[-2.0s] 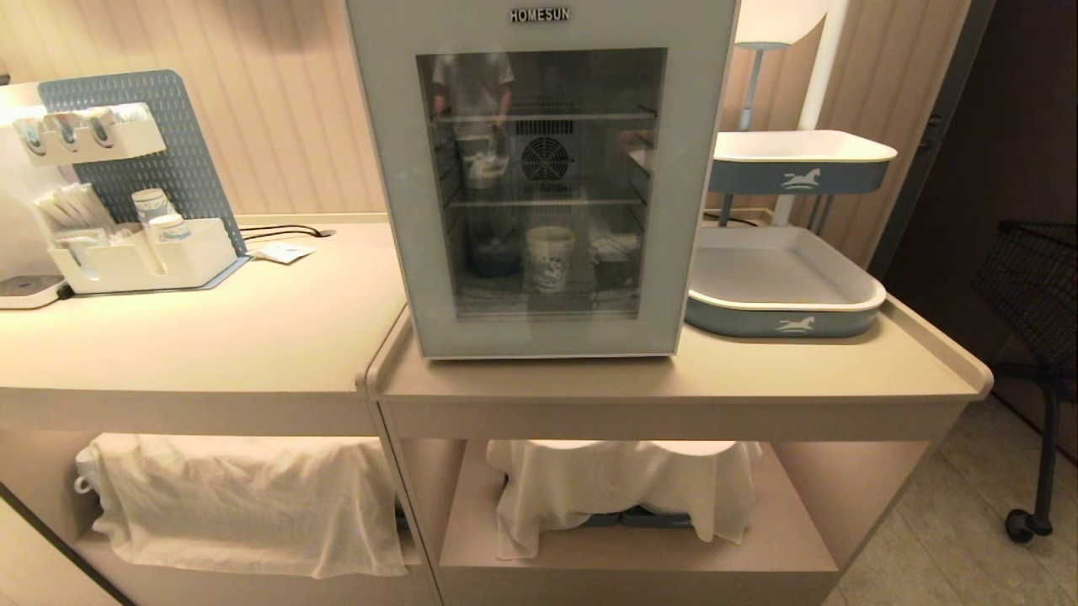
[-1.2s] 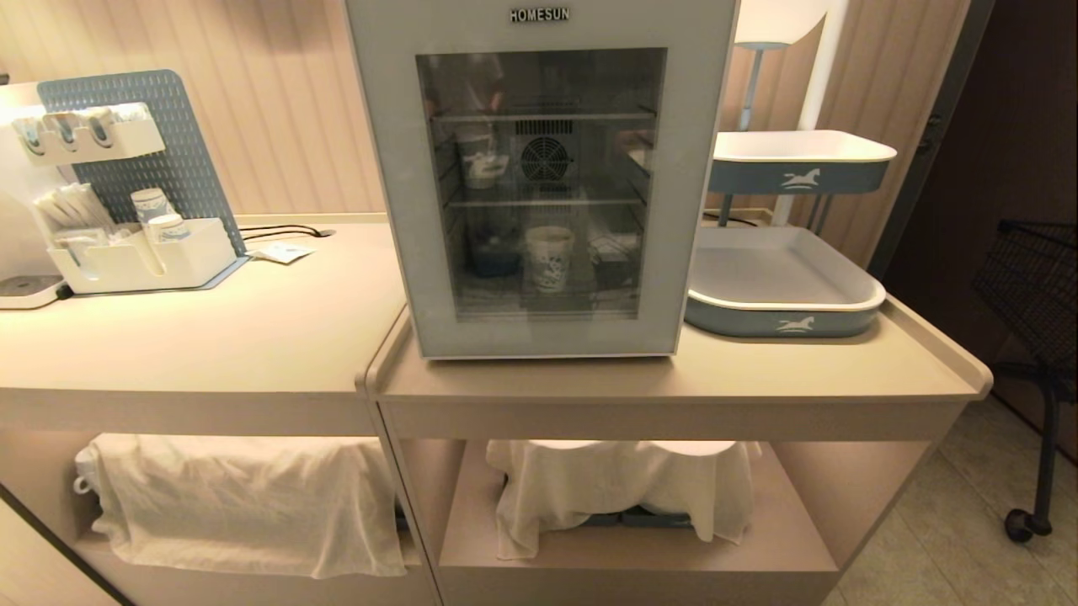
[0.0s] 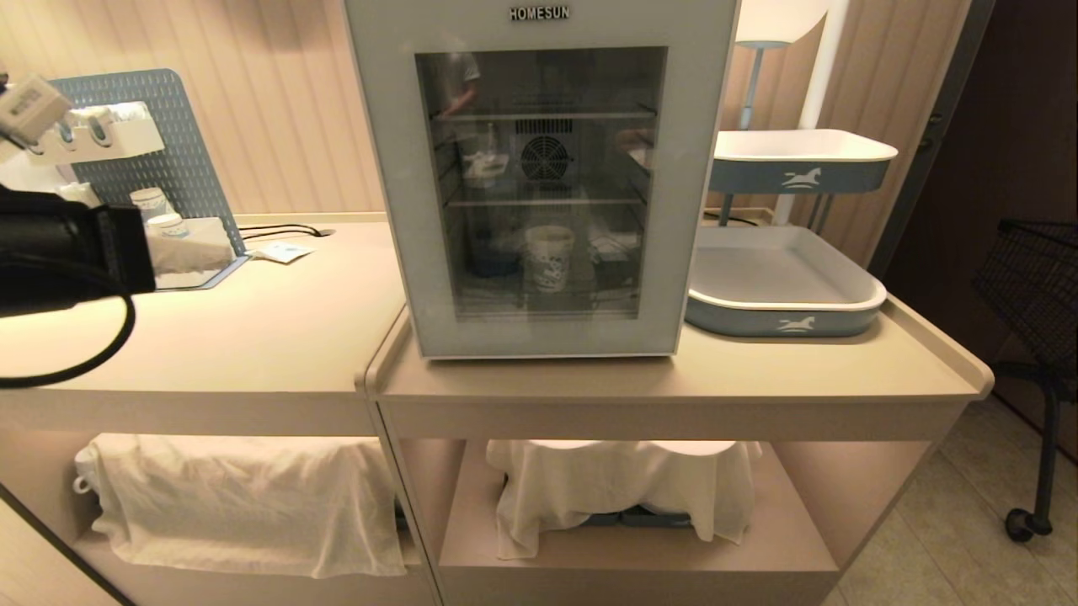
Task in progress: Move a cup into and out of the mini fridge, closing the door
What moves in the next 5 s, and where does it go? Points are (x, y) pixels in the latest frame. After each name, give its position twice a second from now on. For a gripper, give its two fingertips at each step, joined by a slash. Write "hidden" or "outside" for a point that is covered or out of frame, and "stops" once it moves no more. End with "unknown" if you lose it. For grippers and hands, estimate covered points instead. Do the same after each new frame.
robot's left gripper: (223, 244)/(226, 243) (247, 261)/(249, 260) (270, 247)/(272, 247) (285, 255)/(286, 255) (308, 256)/(310, 256) (329, 245)/(331, 245) (330, 200)/(332, 200) (328, 174)/(330, 174) (320, 188)/(346, 188) (321, 194)/(358, 194) (342, 189)/(377, 191)

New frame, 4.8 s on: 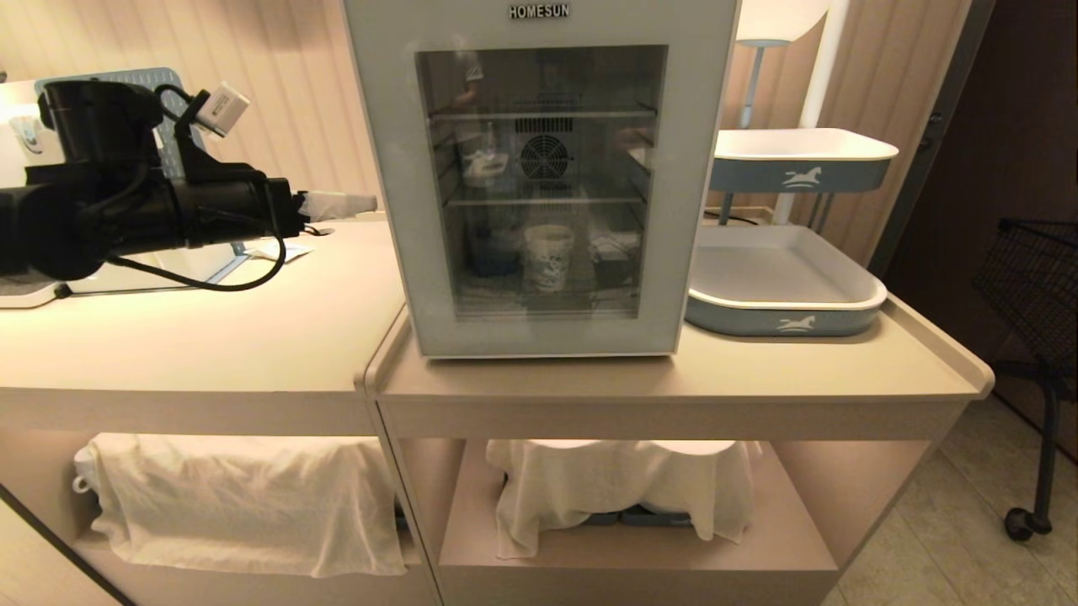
robot's left gripper: (337, 191)/(372, 193) (347, 191)/(383, 194) (362, 197)/(398, 200) (381, 171)/(420, 176) (386, 156)/(425, 162) (388, 162)/(427, 173) (387, 185)/(425, 201) (383, 187)/(421, 203) (362, 186)/(405, 206) (349, 188)/(395, 202) (367, 181)/(412, 193)

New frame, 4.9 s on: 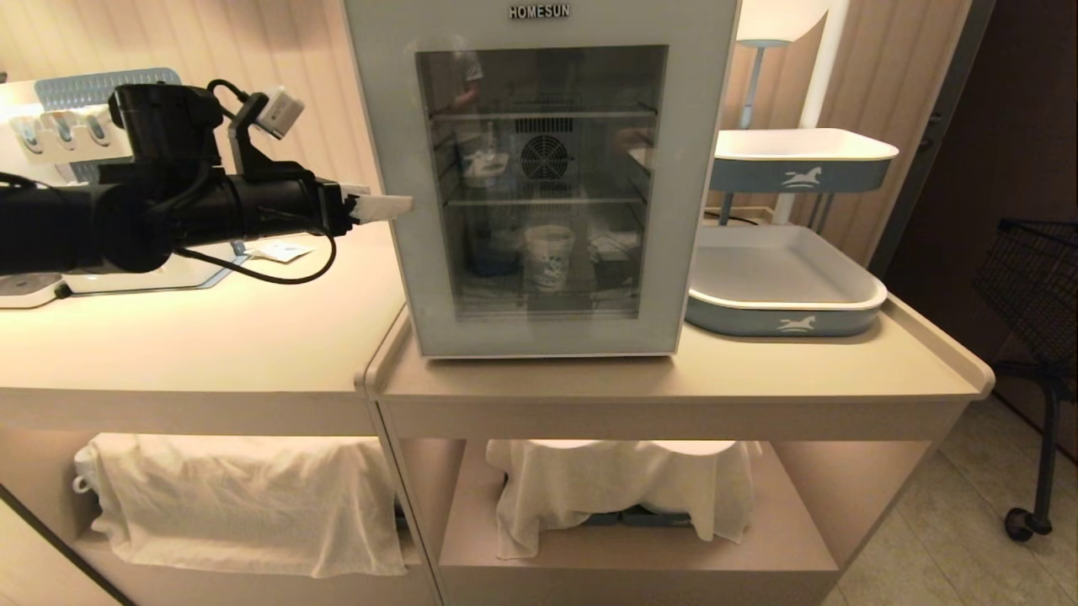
mini fridge glass door: (544, 175) (544, 175) (544, 175) (544, 176) (543, 177) (542, 178) (540, 182) (536, 189) (531, 196) stops
robot's left gripper: (365, 182)/(411, 194) (380, 182)/(426, 193) (394, 183)/(440, 192) (398, 184)/(444, 191) (404, 182)/(450, 187) (401, 188)/(449, 193) (397, 193)/(445, 198) (385, 208)/(433, 211) (365, 228)/(410, 225) (321, 222)/(363, 212) (297, 208)/(303, 209)

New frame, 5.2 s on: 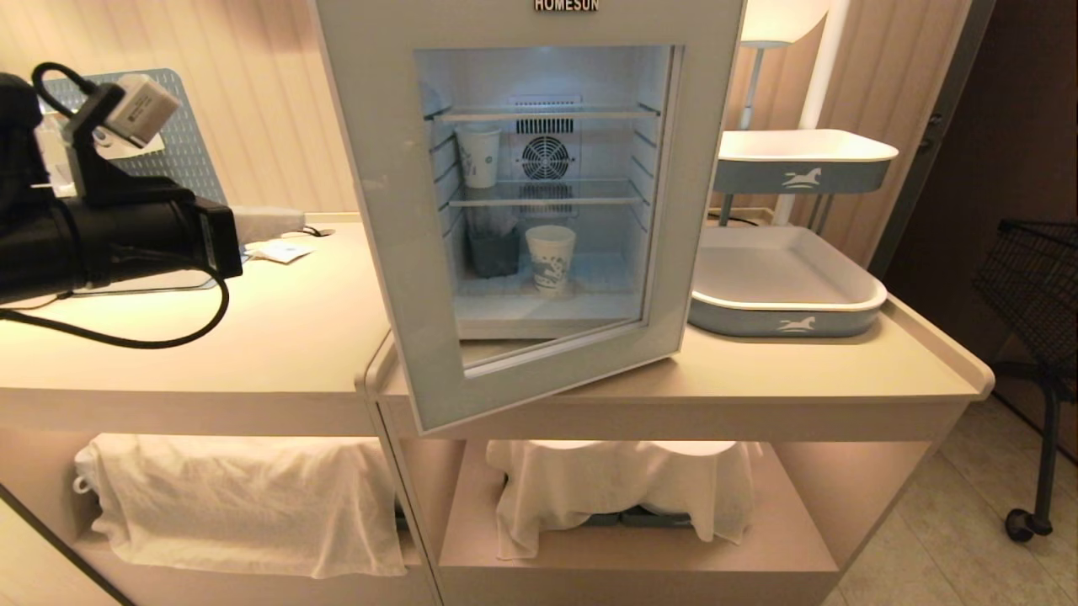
mini fridge glass door: (529, 199) (529, 199) (529, 199) (535, 202) (561, 222) (613, 263) (688, 287) (749, 288) (867, 280) (875, 270) (877, 263)
robot's left gripper: (297, 208)/(300, 209) (337, 211)/(339, 211) (402, 204)/(404, 205) (423, 216)/(425, 216) (452, 199)/(455, 199) (517, 195)/(520, 195) (575, 188)/(578, 188) (695, 202)/(700, 203) (768, 223)/(773, 224) (537, 237)/(540, 238) (361, 320)/(364, 321)

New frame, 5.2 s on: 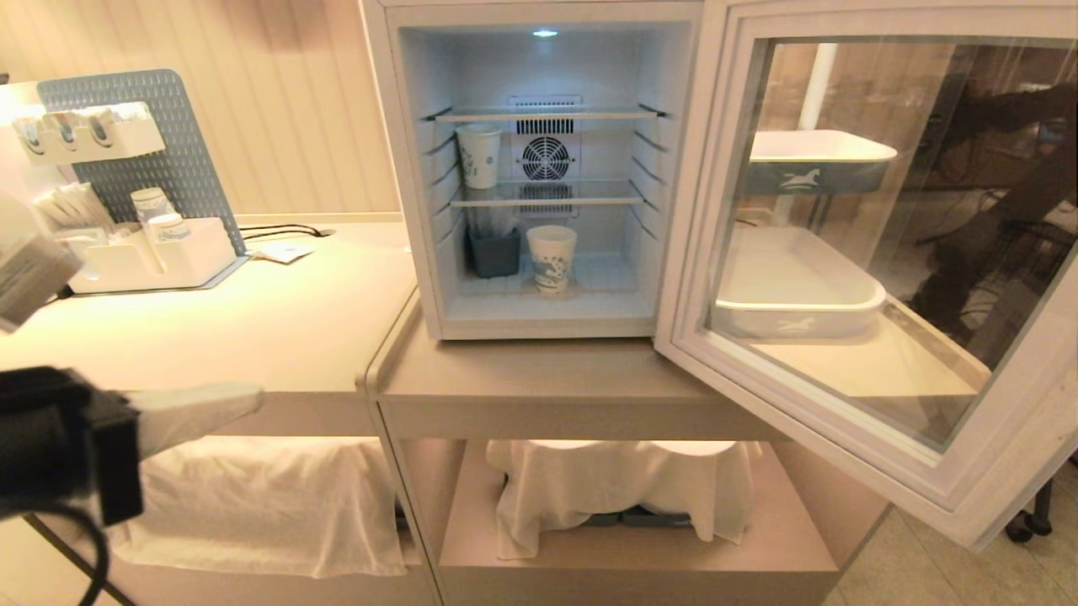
mini fridge glass door: (878, 261) (878, 261) (878, 261) (878, 261) (878, 261) (878, 261) (894, 259) (932, 248) (962, 234) (989, 222) (990, 220)
robot's left gripper: (255, 381)/(258, 383) outside outside outside outside stops

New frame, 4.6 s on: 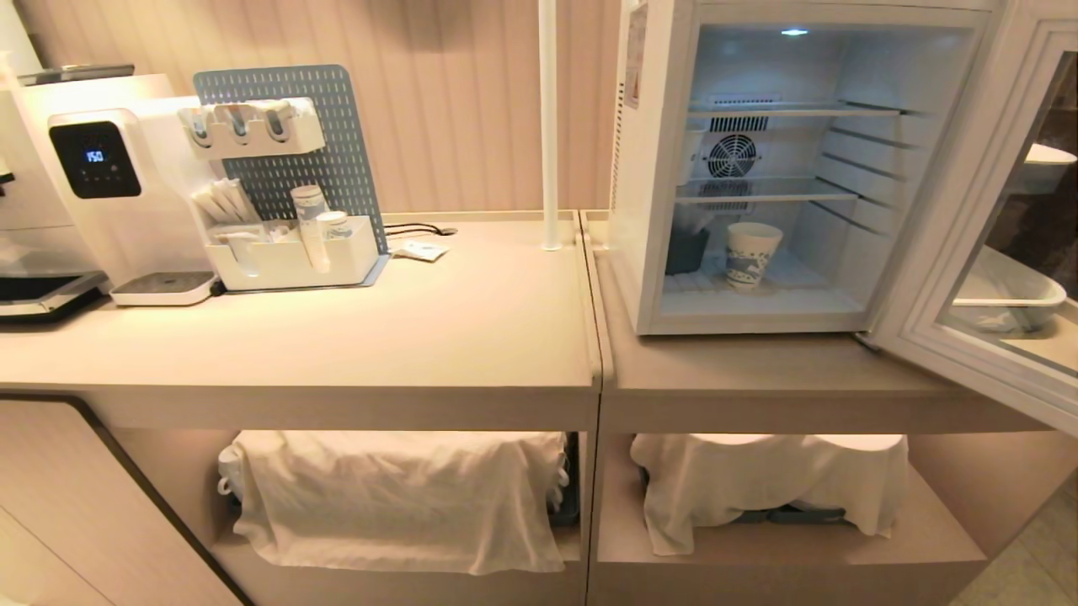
mini fridge glass door: (994, 222) (989, 220) (1000, 234) (1022, 277) (1041, 350) stops
robot's right gripper: outside outside outside outside outside outside outside outside (1025, 529)/(1027, 528) (934, 470)/(935, 470) (874, 402)/(876, 402)

